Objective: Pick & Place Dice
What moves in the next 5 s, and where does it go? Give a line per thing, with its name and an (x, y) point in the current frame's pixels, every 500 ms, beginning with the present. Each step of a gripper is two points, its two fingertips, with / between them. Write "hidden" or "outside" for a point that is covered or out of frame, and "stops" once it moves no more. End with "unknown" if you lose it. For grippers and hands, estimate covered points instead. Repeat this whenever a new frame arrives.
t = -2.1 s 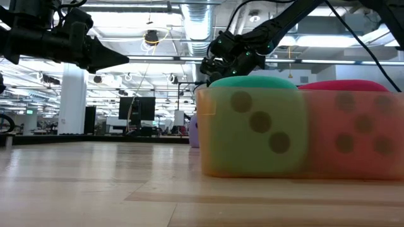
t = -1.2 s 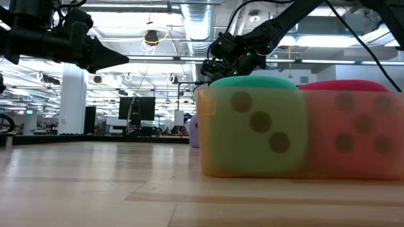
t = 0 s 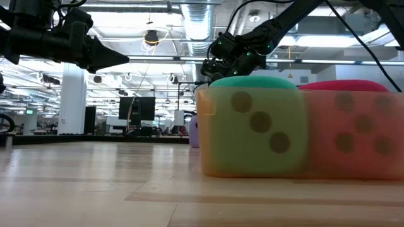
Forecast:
robot's right gripper: (198, 111)/(201, 113) (198, 111)/(201, 113) (198, 110)/(200, 113) (198, 111)/(201, 113) (200, 114)/(203, 115) (199, 110)/(202, 112) (198, 102)/(201, 105) stops

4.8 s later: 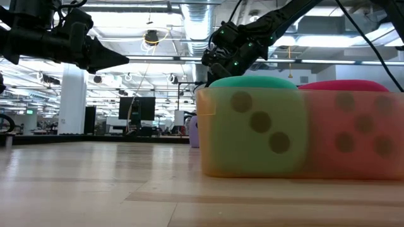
robot's right gripper: (198, 101)/(201, 104) (197, 101)/(201, 104) (193, 97)/(198, 100) (198, 95)/(201, 98) (203, 105)/(206, 108) (202, 107)/(205, 110) (201, 119)/(204, 120) (208, 124)/(210, 126) stops

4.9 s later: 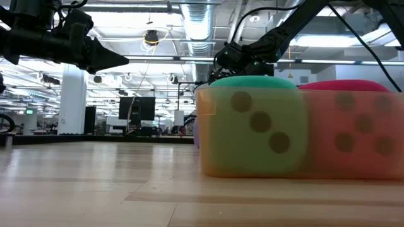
purple plush die: (210, 132) (210, 132) (209, 132) (209, 132) hidden hidden hidden (232, 85) (249, 50) (253, 45) (259, 48)
robot's right gripper: (206, 123)/(212, 129) (207, 124)/(212, 129) (204, 123)/(209, 127) (205, 123)/(210, 127) (206, 124)/(211, 128) (207, 124)/(212, 129) (215, 120)/(219, 125) (227, 74)/(227, 84) (248, 35)/(243, 51) (254, 26)/(244, 46) (253, 40)/(246, 59)

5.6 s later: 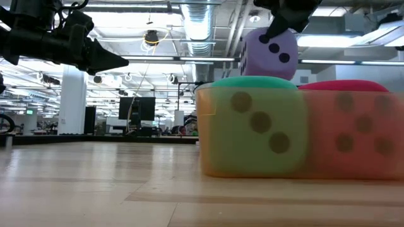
purple plush die: (269, 55) (266, 47) (262, 39) (259, 31) (261, 27) (270, 40) stops
robot's left gripper: (128, 63)/(128, 63) (128, 62)/(128, 62) (128, 63)/(128, 63) (128, 62)/(128, 62) (129, 62)/(129, 62) (129, 64)/(129, 64) (129, 63)/(129, 63) (129, 63)/(129, 63) (129, 63)/(129, 63) (129, 63)/(129, 63) (133, 48)/(132, 48)
robot's right gripper: (268, 38)/(257, 61) (275, 40)/(262, 58) (275, 21)/(264, 48) (257, 6)/(251, 36) (258, 4)/(250, 38) (265, 18)/(253, 49) (266, 22)/(253, 52) (262, 16)/(252, 51) (268, 22)/(255, 54) (272, 17)/(252, 50) (275, 17)/(253, 50)

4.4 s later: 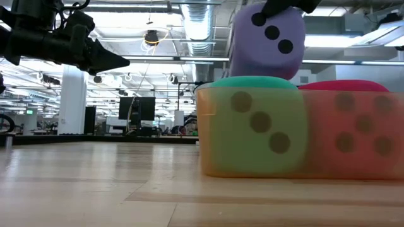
purple plush die: (267, 43) (271, 43) (271, 43) (271, 43) (272, 44) (273, 44) (274, 46) (277, 50) stops
robot's left gripper: (129, 63)/(129, 63) (131, 54)/(131, 54) (155, 49)/(155, 49) (171, 36)/(171, 36) (172, 20)/(172, 20) (172, 13)/(172, 13) (210, 12)/(210, 12) (234, 2)/(234, 2) (263, 2)/(263, 2) (264, 5)/(264, 5) (276, 12)/(276, 12)
robot's right gripper: (266, 18)/(252, 51) (275, 17)/(253, 50) (275, 17)/(254, 50) (275, 18)/(254, 51) (275, 18)/(254, 51) (276, 19)/(255, 52) (277, 21)/(256, 53) (282, 28)/(260, 57) (281, 28)/(260, 57) (278, 24)/(257, 54) (280, 25)/(258, 55)

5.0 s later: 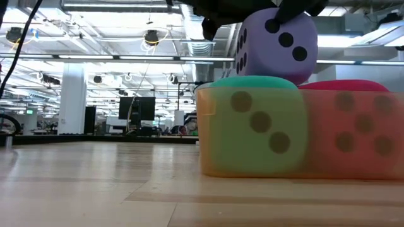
purple plush die: (276, 49) (274, 44) (270, 49) (268, 59) (267, 63) (267, 64) stops
robot's left gripper: (276, 12)/(276, 12) (274, 16)/(274, 16) (274, 17)/(274, 17) (270, 27)/(270, 27) (269, 31)/(269, 31) (268, 33)/(268, 33) (256, 9)/(256, 9) (221, 10)/(221, 10) (178, 13)/(178, 13) (149, 13)/(149, 13) (144, 16)/(144, 16)
robot's right gripper: (280, 25)/(258, 55) (280, 16)/(255, 48) (280, 13)/(254, 46) (278, 1)/(250, 38) (283, 4)/(255, 38) outside/(271, 24) outside/(283, 19) outside outside/(277, 5) (288, 1)/(271, 17) (278, 6)/(265, 23)

